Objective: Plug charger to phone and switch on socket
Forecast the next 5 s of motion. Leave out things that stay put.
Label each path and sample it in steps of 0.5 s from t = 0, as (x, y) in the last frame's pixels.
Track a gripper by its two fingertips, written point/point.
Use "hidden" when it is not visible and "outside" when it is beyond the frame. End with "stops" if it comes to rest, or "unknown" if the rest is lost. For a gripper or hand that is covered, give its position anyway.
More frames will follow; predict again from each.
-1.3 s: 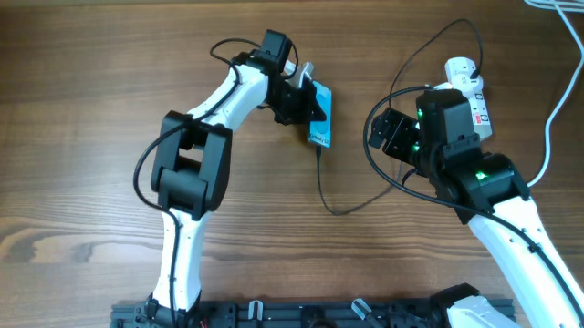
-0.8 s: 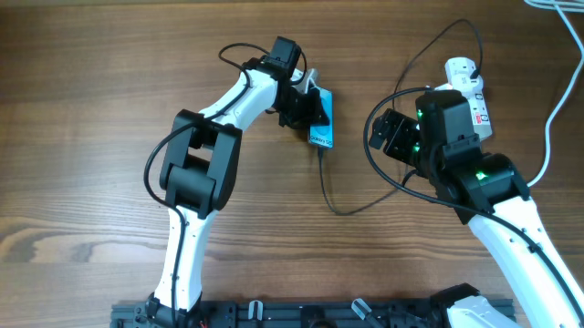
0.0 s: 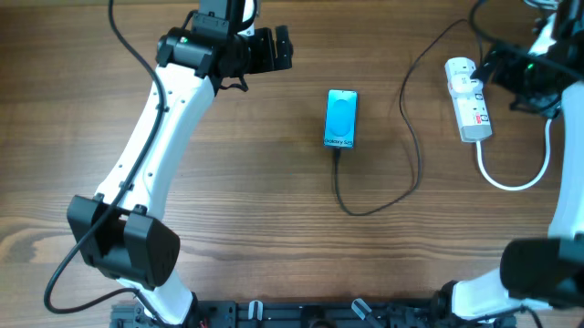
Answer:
robot's left gripper: (247, 57)/(291, 52) (239, 71)/(284, 65) stops
robot's right gripper: (480, 75)/(527, 99) (507, 86)/(537, 119) (483, 94)/(509, 125) (482, 95)/(509, 125) (477, 97)/(506, 126) (461, 90)/(497, 118) (449, 137)/(501, 161) (439, 151)/(486, 179) (445, 166)/(499, 173) (406, 172)/(458, 154) (411, 170)/(458, 163)

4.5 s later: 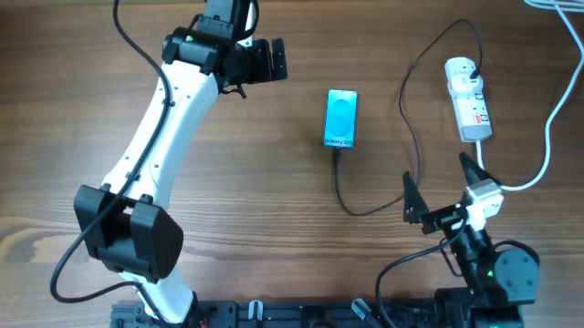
robot's left gripper: (238, 71)/(283, 65) (238, 71)/(283, 65) (238, 71)/(283, 65) (238, 71)/(283, 65) (238, 71)/(283, 65) (230, 86)/(277, 84) (174, 157)/(221, 149) (170, 182)/(215, 179) (156, 176)/(201, 171) stops

